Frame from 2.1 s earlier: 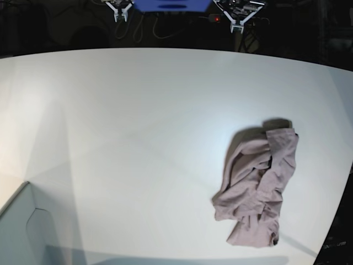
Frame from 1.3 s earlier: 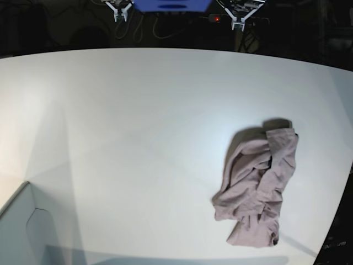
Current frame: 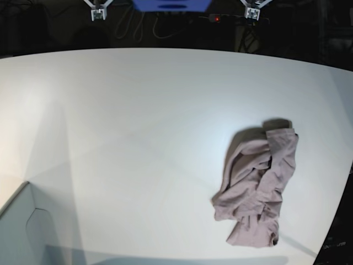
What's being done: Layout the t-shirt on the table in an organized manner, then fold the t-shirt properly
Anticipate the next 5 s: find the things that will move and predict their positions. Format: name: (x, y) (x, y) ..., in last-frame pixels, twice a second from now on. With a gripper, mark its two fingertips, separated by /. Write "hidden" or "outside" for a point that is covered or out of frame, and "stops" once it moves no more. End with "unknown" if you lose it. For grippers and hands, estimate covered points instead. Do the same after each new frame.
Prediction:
mauve t-shirt: (258, 189) (258, 189) (258, 189) (258, 189) (258, 189) (258, 189) (257, 188) (248, 188) (226, 185) (208, 180) (191, 176)
robot's left gripper: (246, 6)/(246, 6) (269, 43)/(269, 43) (305, 103)/(290, 106) (293, 127)/(271, 135) (290, 141)/(266, 147) (283, 140)/(270, 143) (291, 150)/(290, 150) (276, 199)/(276, 199) (162, 215)/(161, 215) (161, 197)/(160, 197) (78, 169)/(77, 169)
robot's right gripper: (108, 3)/(107, 3) (78, 29)/(77, 29) (81, 47)/(69, 48) (84, 47)/(67, 48) (83, 50)/(67, 51) (82, 55)/(66, 56) (81, 61)/(65, 62) (81, 60)/(65, 62) (81, 53)/(65, 55) (81, 51)/(65, 53) (64, 44)/(49, 44)

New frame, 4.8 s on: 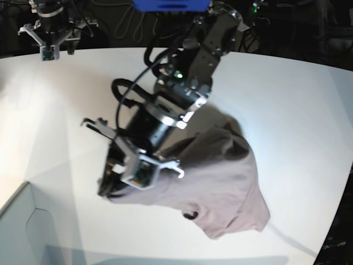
mauve t-shirt: (202, 181) (170, 167) (160, 156) (160, 156) (160, 156) (160, 157) (171, 153) (185, 149) (180, 139) (169, 140) (155, 142)
robot's left gripper: (107, 190)/(106, 189) (63, 141)/(59, 135) (145, 180)/(120, 168) (243, 144)/(223, 150) (238, 130)/(220, 135) (220, 138)/(219, 138) (247, 145)/(246, 145) (269, 135)/(268, 135) (269, 142)/(268, 142) (272, 152)/(272, 152) (214, 206)/(213, 206)
robot's right gripper: (72, 51)/(57, 52) (57, 38)/(42, 37) (57, 47)/(42, 46) (56, 59)/(41, 57) (54, 62)/(39, 60) (54, 66)/(40, 65) (91, 89)/(76, 91) (97, 91)/(84, 93) (81, 93)/(80, 94) (48, 97)/(47, 98) (40, 97)/(39, 97)

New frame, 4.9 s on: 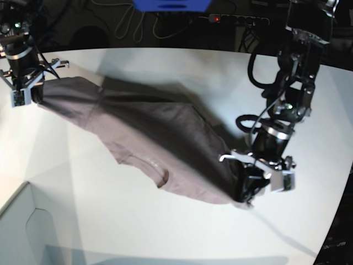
mauve t-shirt: (159, 141) (141, 142) (140, 141) (140, 141) (140, 141) (150, 139) (166, 136) (181, 135) (181, 176) (176, 214) (175, 212)
robot's left gripper: (243, 197)/(242, 196) (158, 219)/(155, 218) (191, 202)/(166, 195) (213, 148)/(197, 149) (211, 147)/(199, 149) (212, 135)/(212, 135) (269, 140)/(269, 140) (300, 118)/(300, 118) (312, 218)/(312, 218) outside outside
robot's right gripper: (40, 100)/(39, 100) (41, 91)/(39, 92) (40, 97)/(39, 97) (40, 100)/(39, 100) (40, 100)/(39, 100) (34, 101)/(33, 102) (33, 107)/(31, 107) (42, 109)/(40, 109) (26, 202)/(25, 202) outside outside

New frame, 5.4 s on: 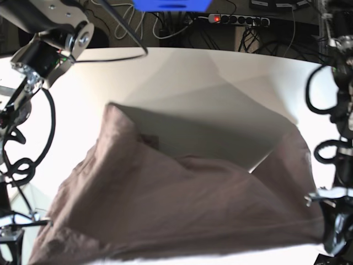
mauve t-shirt: (176, 200) (180, 200) (184, 200) (180, 191) (175, 184) (175, 184) (175, 184) (175, 184) (175, 184) (176, 183) (176, 178)
robot's left gripper: (333, 249)/(333, 249) (315, 257)/(315, 257) (287, 255)/(286, 255) (293, 247)/(280, 254) (304, 218)/(291, 224) (300, 141)/(289, 147) (312, 141)/(302, 148) (304, 138)/(294, 145) (287, 146)/(286, 146) (291, 146)/(290, 146) (290, 140)/(289, 140)
robot's right gripper: outside outside (63, 264)/(61, 264) (54, 243)/(42, 242) (49, 238)/(32, 237) (82, 174)/(63, 175) (70, 157)/(52, 156) (71, 145)/(54, 145) (100, 127)/(83, 129) (117, 125)/(100, 128) (96, 113)/(94, 113)

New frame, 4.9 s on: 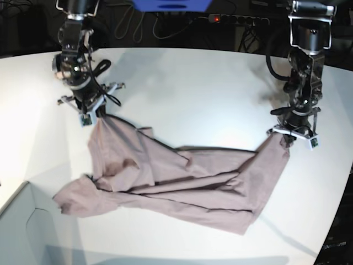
mauve t-shirt: (176, 181) (173, 167) (169, 153) (170, 179) (173, 239) (175, 229) (176, 201) (176, 173) (178, 171) stops
robot's left gripper: (290, 140)/(289, 140) (314, 151)/(312, 151) (306, 122)/(305, 123) (310, 191)/(309, 192) outside outside (289, 169)/(288, 170) (309, 122)/(308, 122) (303, 118)/(301, 118) stops
robot's right gripper: (103, 114)/(101, 115) (53, 143)/(51, 143) (49, 131)/(47, 132) (56, 195)/(54, 196) outside outside (57, 175)/(55, 176) (51, 155)/(49, 156) (77, 164)/(64, 169) (78, 108)/(60, 112) (84, 113)/(64, 116)

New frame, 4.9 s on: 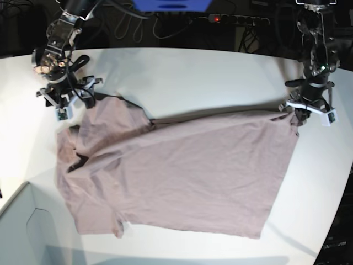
mauve t-shirt: (178, 169) (178, 169) (178, 169) (176, 161) (174, 152) (172, 143) (171, 136) (169, 133) (169, 134) stops
robot's left gripper: (303, 118)/(301, 118) (303, 118)/(302, 118) (303, 118)/(301, 118) (302, 118)/(301, 118) (298, 106)/(297, 107) (303, 92)/(302, 93) (303, 88)/(302, 89) (304, 95)/(303, 96) stops
robot's right gripper: (90, 107)/(71, 110) (99, 110)/(79, 115) (102, 105)/(83, 109) (81, 89)/(80, 89) (89, 59)/(88, 60) (86, 48)/(85, 48) (89, 31)/(88, 32) (114, 13)/(113, 14) (108, 17)/(107, 17) (81, 31)/(65, 40) (50, 114)/(32, 118)

